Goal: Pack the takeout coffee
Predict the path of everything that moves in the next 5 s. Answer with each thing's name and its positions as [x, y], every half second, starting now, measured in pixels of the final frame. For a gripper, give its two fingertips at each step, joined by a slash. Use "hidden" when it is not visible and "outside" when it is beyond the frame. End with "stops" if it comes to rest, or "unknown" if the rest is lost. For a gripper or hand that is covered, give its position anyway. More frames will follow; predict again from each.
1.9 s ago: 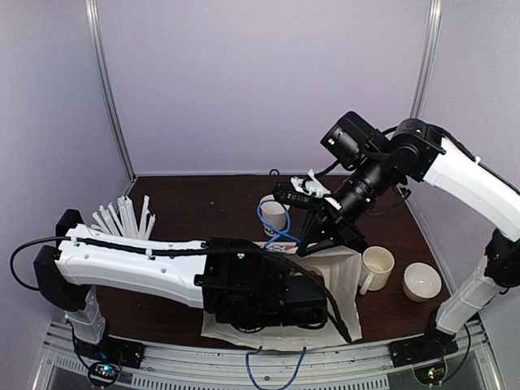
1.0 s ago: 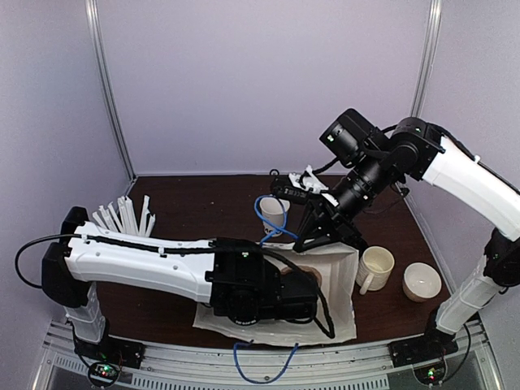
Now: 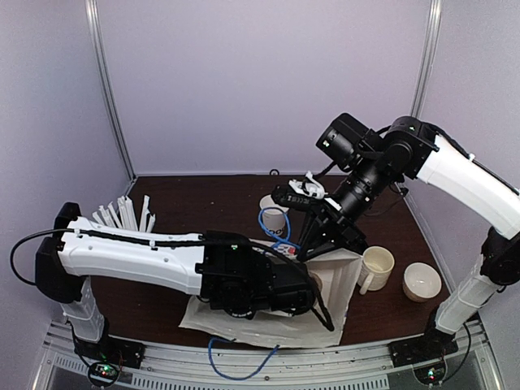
blue checkered paper bag: [274, 288] [274, 279] [275, 253] [275, 244] [277, 239] stops
robot's left gripper: [257, 267]/[245, 296] [255, 265]/[244, 293] [253, 253]/[246, 281] [255, 245]/[253, 270] [258, 242]/[258, 264] [256, 241]/[258, 261] [256, 241]/[259, 263] [253, 242]/[258, 263] [250, 237]/[257, 266] [251, 223]/[259, 254] [249, 202]/[258, 235]
robot's right gripper: [299, 260]/[297, 257] [301, 262]/[296, 252] [320, 209]/[312, 193] [332, 209]/[323, 197] [338, 221]/[327, 210] [340, 222]/[328, 212] [352, 191]/[345, 181] stops

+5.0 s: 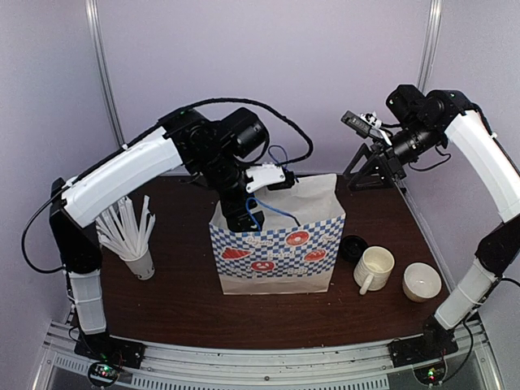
white wrapped straw: [142, 236] [142, 236] [142, 236] [142, 236] [142, 236] [138, 228] [138, 199] [150, 146] [221, 144] [279, 186] [297, 211]
robot's left gripper: [250, 198]/[259, 232] [231, 152]/[249, 190] [156, 142]/[184, 161] [125, 182]/[144, 189] [140, 197]/[153, 201] [146, 200]/[146, 201] [131, 156]/[131, 156] [130, 99]/[130, 99] [195, 92]/[195, 92] [270, 149]/[270, 149] [259, 153]/[276, 155]
robot's right gripper: [350, 188]/[346, 177] [352, 176]/[352, 165] [376, 153]/[388, 150] [372, 158]/[383, 154] [371, 159]/[381, 156] stops

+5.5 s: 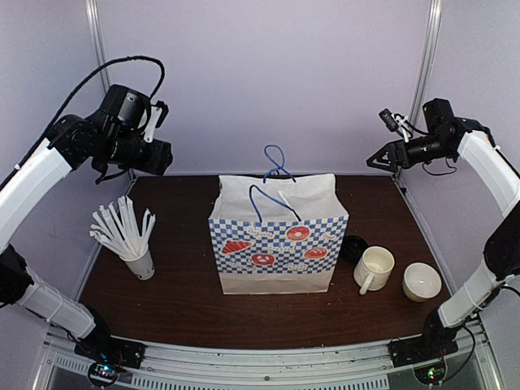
white wrapped straw: [136, 236] [136, 236] [136, 236] [136, 236] [137, 237] [137, 237] [138, 238] [138, 234] [137, 222] [128, 159] [226, 156]
robot's left gripper: [152, 155]/[171, 161] [144, 208]/[161, 217] [148, 215]/[160, 222] [149, 217]/[157, 222] [149, 214]/[150, 215] [131, 195]/[131, 195] [142, 213]/[143, 214] [146, 215]/[148, 216] [135, 182]/[135, 182] [100, 130]/[100, 130] [191, 128]/[191, 128]

